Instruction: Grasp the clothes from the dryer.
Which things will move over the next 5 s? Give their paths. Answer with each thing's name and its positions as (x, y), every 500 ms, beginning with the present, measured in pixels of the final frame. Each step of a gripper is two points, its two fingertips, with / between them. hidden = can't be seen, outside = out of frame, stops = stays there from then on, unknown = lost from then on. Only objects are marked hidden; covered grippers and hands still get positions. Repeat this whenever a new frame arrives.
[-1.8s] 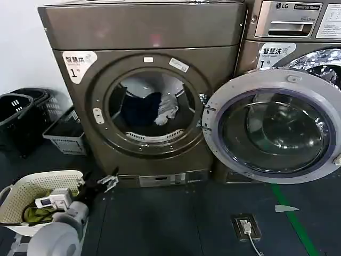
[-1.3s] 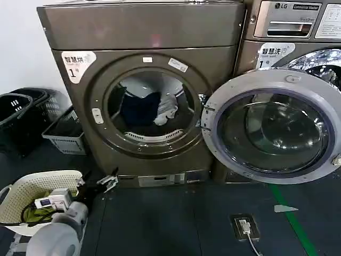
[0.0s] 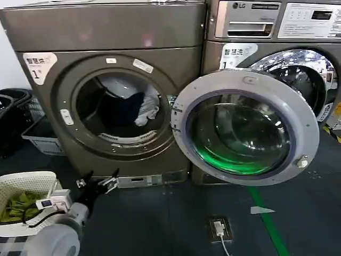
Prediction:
black robot gripper: (93, 171)/(119, 169) (93, 170)/(119, 167) (94, 169)/(119, 166) (95, 167)/(120, 165) (96, 166)/(120, 165) (96, 166)/(121, 165) stops

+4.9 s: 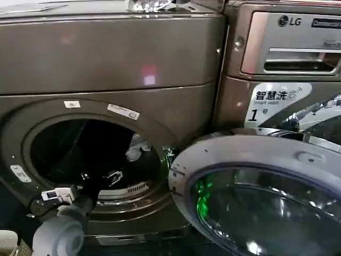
black robot gripper: (97, 163)/(122, 163) (97, 163)/(122, 163) (98, 163)/(123, 163) (98, 164)/(123, 163) (99, 163)/(124, 163) (100, 155)/(123, 156) (99, 150)/(121, 151) (97, 145)/(119, 146) (96, 142)/(116, 143) (93, 141)/(113, 142) (93, 139)/(112, 140)

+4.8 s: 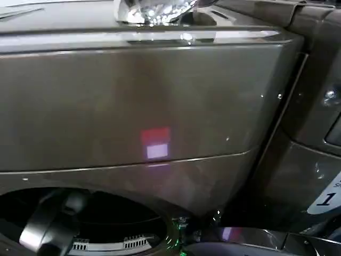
black robot gripper: (92, 140)/(111, 141) (94, 137)/(113, 138) (96, 134)/(114, 135) (96, 133)/(115, 134) (96, 133)/(114, 134) (95, 134)/(113, 135) (93, 137)/(112, 138) (91, 141)/(111, 142) (93, 144)/(113, 145) (97, 145)/(118, 146) (101, 146)/(121, 147)

